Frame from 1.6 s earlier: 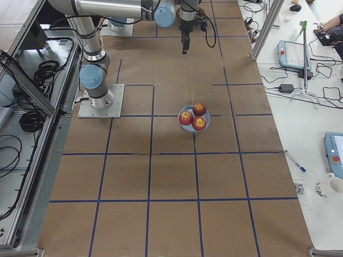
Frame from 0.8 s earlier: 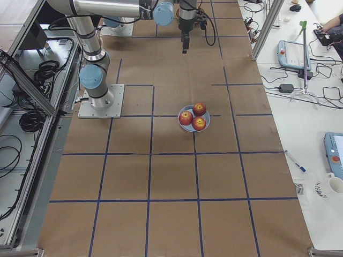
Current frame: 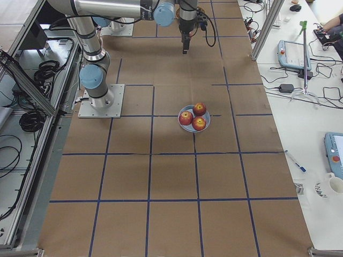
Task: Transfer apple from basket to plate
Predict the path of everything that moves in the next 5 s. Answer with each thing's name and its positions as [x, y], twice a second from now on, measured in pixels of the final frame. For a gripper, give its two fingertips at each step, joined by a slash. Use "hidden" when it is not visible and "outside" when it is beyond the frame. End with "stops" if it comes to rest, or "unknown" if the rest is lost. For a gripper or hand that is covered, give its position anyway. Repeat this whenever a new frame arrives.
right gripper: [185, 54]/[186, 50] [184, 55]/[186, 51] [184, 56]/[186, 52] [185, 55]/[186, 52] [185, 55]/[186, 51] [185, 54]/[186, 50] [186, 52]/[187, 49] [188, 50]/[188, 46] [189, 48]/[189, 44] [188, 54]/[188, 50] [187, 59]/[187, 54]
left gripper: [185, 39]/[185, 34] [184, 54]/[186, 49] [183, 59]/[187, 53] [184, 53]/[187, 48] [184, 46]/[187, 41] [184, 39]/[187, 34] outside outside outside outside outside

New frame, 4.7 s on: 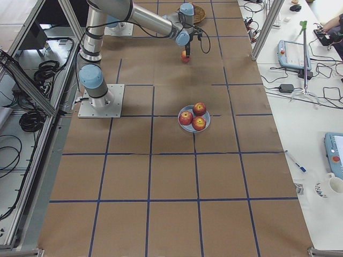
red-yellow apple: [185, 57] [185, 57] [187, 58] [193, 60] [199, 62] [199, 77] [198, 93] [197, 108] stops
right gripper: [188, 58]/[188, 53] [187, 60]/[187, 54] [188, 62]/[188, 55] [194, 64]/[194, 57] [200, 67]/[199, 59] [200, 81]/[199, 74] [200, 98]/[198, 91] [200, 112]/[198, 105] [202, 112]/[201, 104] [205, 112]/[203, 104] [199, 88]/[200, 81]

